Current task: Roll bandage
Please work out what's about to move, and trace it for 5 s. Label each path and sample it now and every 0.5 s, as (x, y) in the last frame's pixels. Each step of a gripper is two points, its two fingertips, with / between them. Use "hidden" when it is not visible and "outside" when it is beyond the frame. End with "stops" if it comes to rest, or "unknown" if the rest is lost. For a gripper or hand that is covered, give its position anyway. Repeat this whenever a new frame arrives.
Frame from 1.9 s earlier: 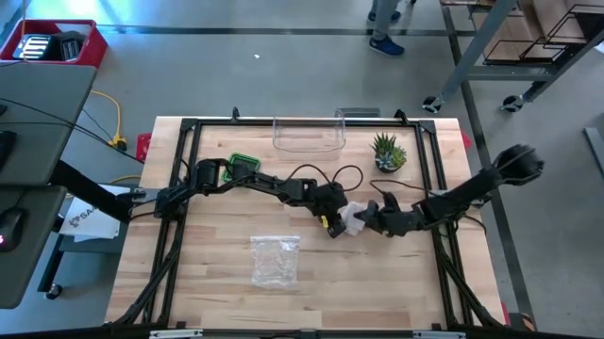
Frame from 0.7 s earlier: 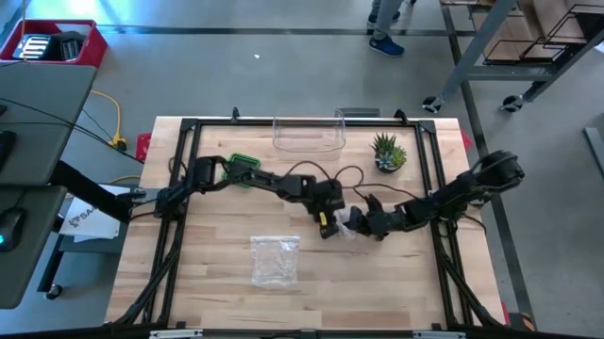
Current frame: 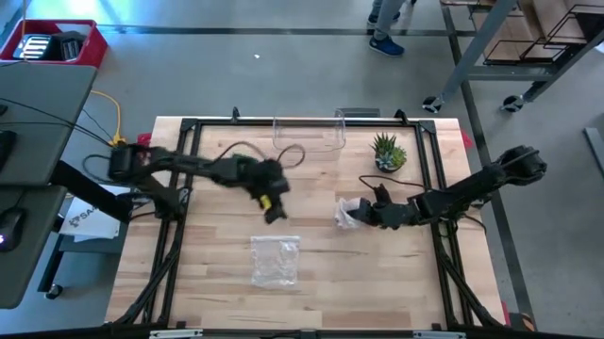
white gauze bandage: (348, 214) (348, 216) (348, 216) (346, 213) (332, 194) (326, 186) (325, 187) (324, 189) (323, 191) (323, 196) (327, 199)
clear plastic bag: (275, 261) (276, 262) (276, 264) (279, 254) (294, 225) (300, 216) (299, 209) (305, 204) (317, 204) (318, 206) (293, 230)
robot's left gripper: (287, 218)/(287, 218) (273, 234)/(274, 243) (271, 239)/(271, 246) (273, 230)/(273, 230) (296, 199)/(296, 199) (302, 209)/(302, 209) (285, 190)/(285, 190) (300, 199)/(300, 199) (316, 197)/(316, 197) (309, 199)/(309, 199) (312, 205)/(312, 205)
robot's right gripper: (348, 214)/(349, 214) (349, 216)/(350, 217) (349, 217)/(350, 217) (346, 216)/(347, 217) (331, 194)/(331, 194) (324, 188)/(324, 187) (324, 185)/(324, 185) (321, 181)/(322, 181) (320, 189)/(320, 189) (322, 198)/(323, 198) (326, 201)/(327, 202)

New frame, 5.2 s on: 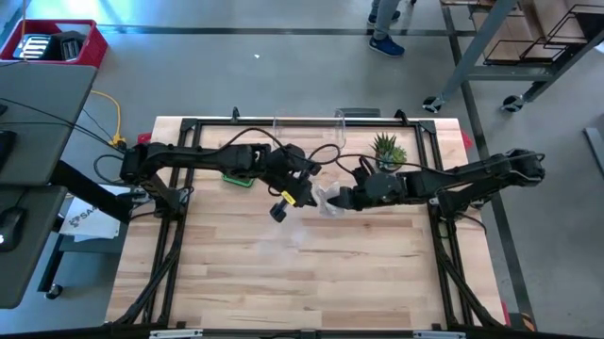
white gauze bandage: (329, 201) (342, 200) (343, 208) (340, 218) (340, 218) (340, 218) (340, 218) (340, 218) (340, 218) (340, 218) hidden
clear plastic bag: (281, 241) (276, 298) (276, 298) (276, 298) (276, 298) (276, 298) (276, 298) (276, 298) (278, 265) (286, 232) (306, 230)
robot's left gripper: (317, 205)/(317, 205) (283, 215)/(283, 215) (256, 227)/(256, 227) (248, 235)/(248, 235) (256, 266)/(255, 272) (260, 274)/(265, 281) (259, 276)/(265, 282) (257, 278)/(258, 279) (252, 253)/(252, 253) (284, 226)/(284, 226) (301, 225)/(301, 225)
robot's right gripper: (329, 202)/(330, 202) (341, 201)/(342, 200) (341, 207)/(349, 205) (342, 200)/(352, 199) (355, 208)/(366, 206) (361, 232)/(372, 227) (361, 231)/(371, 227) (360, 228)/(370, 224) (349, 226)/(357, 221) (318, 227)/(323, 224) (313, 226)/(319, 221)

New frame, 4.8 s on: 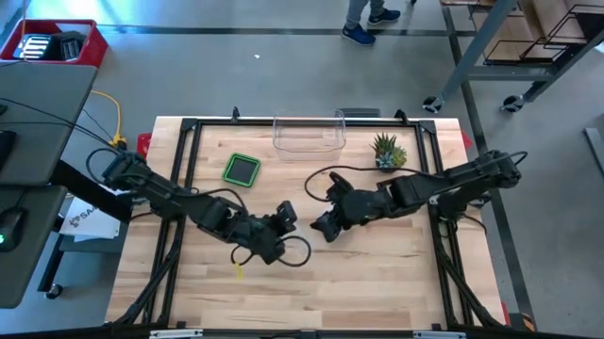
clear plastic bag: (301, 229) (314, 233) (316, 233) (319, 234) (319, 235) (319, 237) (318, 234) (320, 232) (321, 232) (324, 232) (327, 232)
robot's left gripper: (295, 228)/(295, 228) (304, 225)/(304, 225) (310, 221)/(310, 221) (312, 224)/(312, 224) (313, 225)/(313, 225) (316, 222)/(316, 222) (315, 214)/(315, 214) (307, 214)/(307, 214) (315, 221)/(314, 221) (315, 221)/(310, 232) (318, 219)/(312, 229)
robot's right gripper: (312, 225)/(317, 220) (312, 227)/(318, 220) (315, 228)/(322, 217) (315, 225)/(323, 215) (317, 227)/(325, 216) (316, 228)/(324, 218) (318, 234)/(324, 226) (328, 223)/(328, 223) stops

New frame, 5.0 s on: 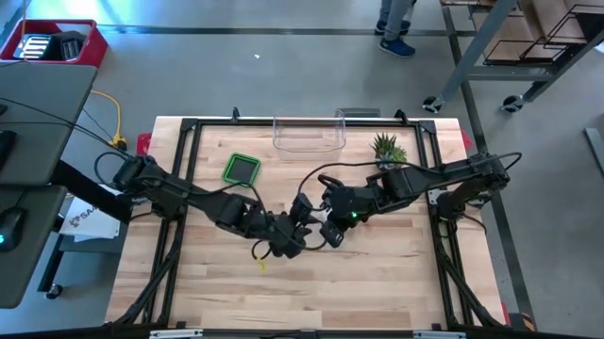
robot's left gripper: (318, 219)/(312, 229) (320, 221)/(314, 230) (320, 221)/(314, 231) (321, 224)/(315, 233) (321, 219)/(315, 229) (311, 232)/(311, 232) (309, 233)/(309, 233) (310, 228)/(310, 228) (312, 223)/(312, 223) (314, 224)/(314, 224) (320, 215)/(320, 215)
robot's right gripper: (324, 226)/(324, 226) (326, 225)/(326, 225) (325, 224)/(325, 224) (324, 222)/(324, 222) (323, 223)/(323, 223) (328, 220)/(328, 220) (344, 213)/(344, 213) (342, 214)/(342, 214) (319, 226)/(323, 219) (321, 226)/(329, 215) (325, 231)/(333, 220)

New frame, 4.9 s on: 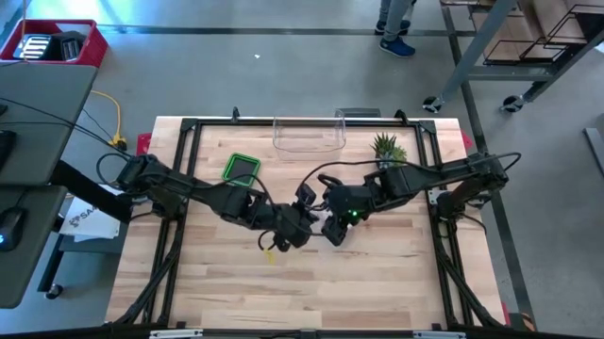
clear plastic bag: (333, 228) (329, 229) (326, 231) (329, 232) (331, 230) (336, 228) (345, 223) (355, 218) (366, 213) (378, 208) (389, 203)
robot's left gripper: (318, 218)/(318, 218) (316, 221)/(316, 221) (304, 244)/(304, 244) (311, 240)/(311, 241) (315, 235)/(312, 240) (319, 221)/(316, 232) (298, 225)/(296, 235) (293, 229)/(293, 239) (328, 217)/(326, 231) (346, 209)/(338, 222) (342, 207)/(331, 217)
robot's right gripper: (324, 231)/(331, 220) (326, 227)/(332, 221) (338, 221)/(338, 221) (336, 220)/(336, 220) (336, 221)/(336, 221) (336, 221)/(336, 221) (347, 220)/(347, 220) (377, 221)/(377, 221) (398, 216)/(398, 216) (402, 208)/(402, 208) (400, 203)/(400, 203)

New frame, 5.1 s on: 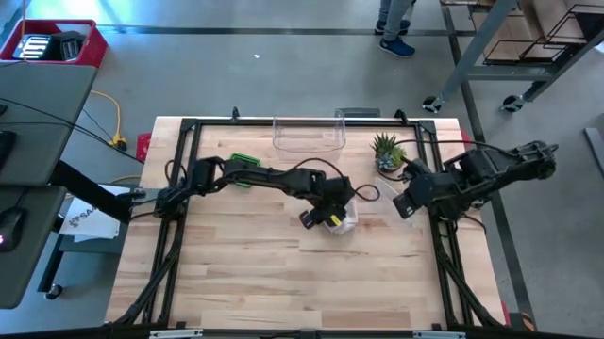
white gauze bandage: (340, 218) (336, 219) (332, 221) (327, 223) (342, 205) (353, 192) (350, 200) (347, 207) (346, 209) (344, 214) (342, 213)
clear plastic bag: (392, 202) (389, 201) (387, 200) (385, 200) (374, 202) (364, 205) (365, 214) (364, 220) (358, 219) (357, 221) (354, 216)
robot's left gripper: (342, 210)/(330, 219) (343, 212)/(331, 220) (340, 229)/(340, 230) (325, 226)/(325, 227) (353, 191)/(353, 192) (345, 200)/(345, 201) (347, 207)/(346, 208) (349, 214)/(348, 216) (344, 211)/(344, 212) stops
robot's right gripper: (400, 202)/(400, 202) (394, 201)/(394, 201) (394, 201)/(394, 201) (394, 196)/(394, 196) (372, 203)/(372, 203) (364, 211)/(364, 211) (352, 220)/(352, 220) (350, 223)/(350, 223) (345, 219)/(345, 219) (338, 213)/(338, 213) (329, 201)/(329, 201)

